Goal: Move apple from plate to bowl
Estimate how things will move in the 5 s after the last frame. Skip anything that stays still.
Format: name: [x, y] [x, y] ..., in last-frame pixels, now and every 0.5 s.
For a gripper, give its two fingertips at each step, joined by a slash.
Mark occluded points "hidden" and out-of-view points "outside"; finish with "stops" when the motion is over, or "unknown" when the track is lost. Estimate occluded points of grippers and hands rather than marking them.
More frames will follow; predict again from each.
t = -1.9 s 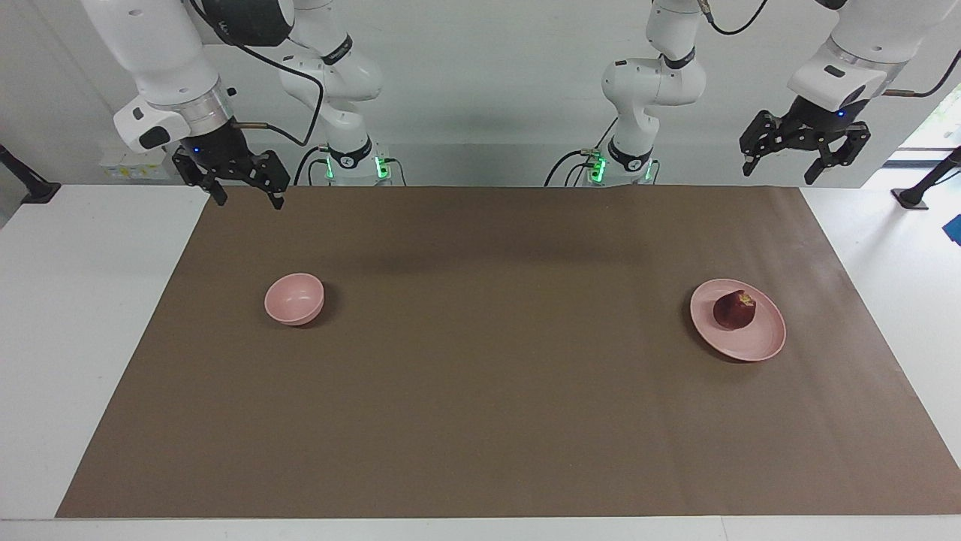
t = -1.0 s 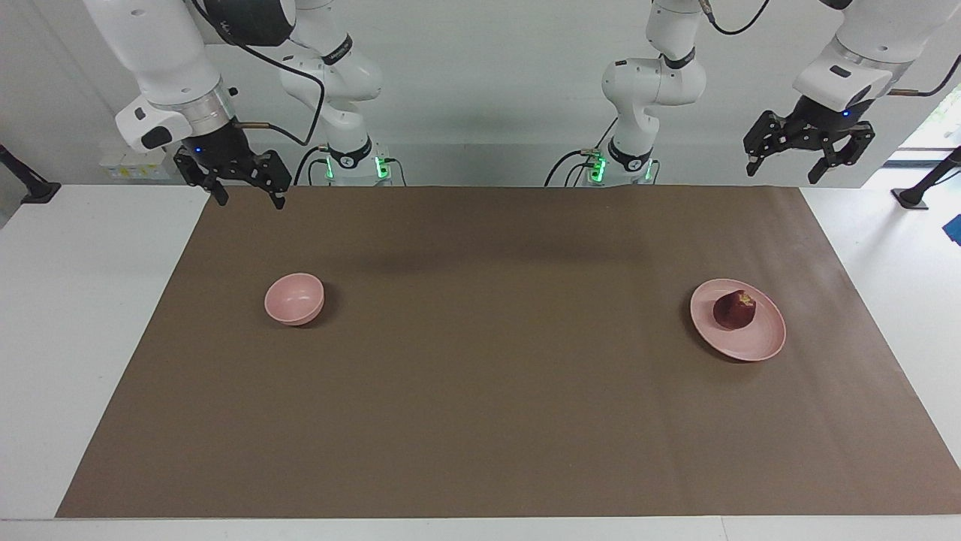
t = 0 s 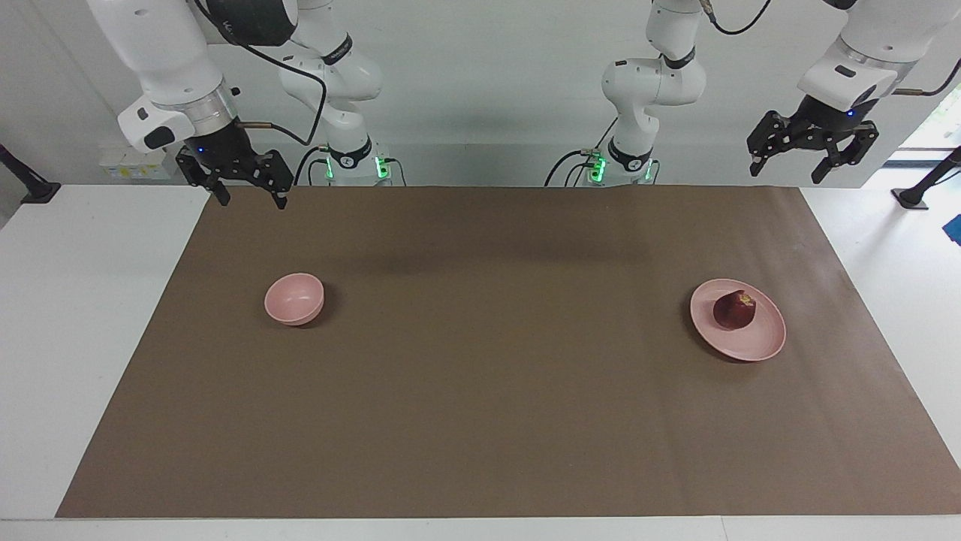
dark red apple: [734, 310] [734, 310] [734, 310] [734, 310] [734, 310] [734, 310] [734, 310] [736, 310] [732, 302] [687, 282] [623, 265]
robot's left gripper: [756, 172]/[813, 178] [758, 174]/[816, 180] [755, 174]/[813, 180] [747, 189]/[802, 195] [745, 245]/[794, 248] [731, 289]/[775, 291] [719, 309]/[760, 312] [725, 311]/[754, 313] [721, 305]/[749, 308] [682, 277]/[704, 284] [616, 260]/[632, 272]
robot's right gripper: [228, 201]/[281, 204] [228, 201]/[280, 204] [228, 201]/[281, 204] [228, 201]/[281, 204] [228, 201]/[281, 204] [228, 201]/[281, 204] [228, 201]/[281, 204] [228, 200]/[281, 204] [257, 186]/[304, 195] [332, 161]/[364, 176] [392, 176]/[417, 189]

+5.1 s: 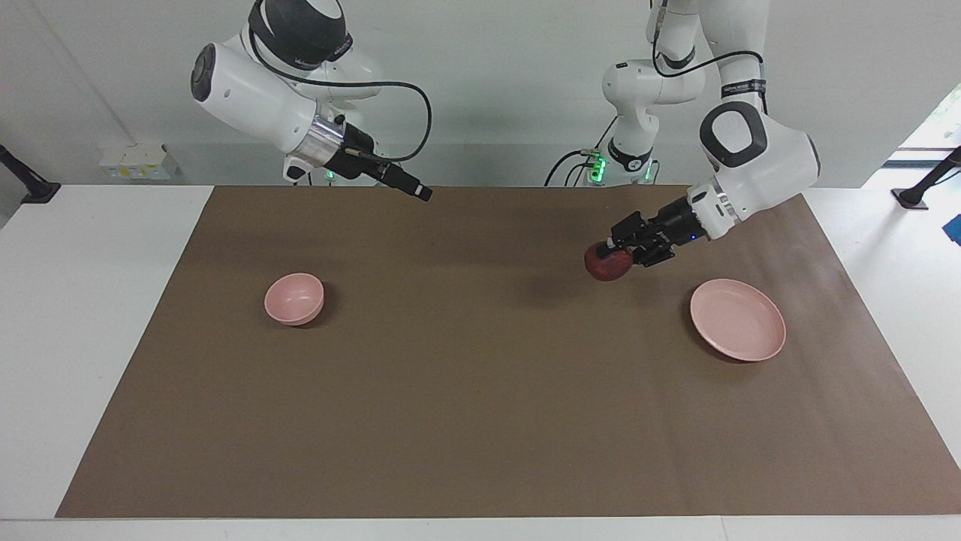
dark red apple: [608, 261] [544, 247] [504, 237] [488, 225] [479, 215] [478, 214] [471, 216] [422, 235] [365, 254] [310, 273] [289, 294]
robot's left gripper: [600, 254]/[616, 267] [538, 238]/[551, 253] [478, 223]/[494, 239] [474, 211]/[490, 229] [466, 206]/[483, 224] [467, 206]/[484, 224] [469, 199]/[491, 224] [498, 217]/[518, 239] [526, 235]/[549, 256] [537, 244]/[569, 263] [591, 237]/[639, 247]
robot's right gripper: [403, 182]/[428, 195] [442, 197]/[464, 214] [463, 202]/[479, 228] [460, 210]/[473, 239] [470, 205]/[482, 234] [472, 208]/[482, 232] [467, 211]/[476, 235] [420, 231]/[434, 250] [353, 256]/[379, 265] [294, 277]/[328, 278] [278, 300]/[312, 297]

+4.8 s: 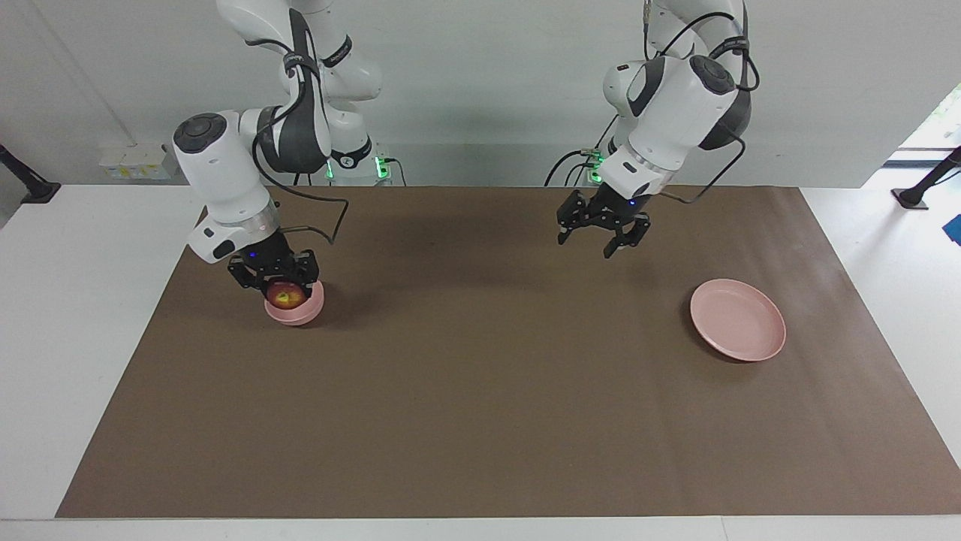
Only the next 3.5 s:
robot's left gripper: [561, 242]/[603, 255] [637, 215]/[690, 221] [679, 208]/[733, 210] [713, 206]/[767, 209] [709, 200]/[764, 203] [715, 197]/[770, 200] [715, 192]/[769, 194] [717, 178]/[771, 180]
robot's right gripper: [273, 296]/[308, 293] [279, 304]/[312, 301] [269, 299]/[312, 293] [240, 274]/[288, 272] [217, 219]/[270, 221] [222, 197]/[275, 200] stops

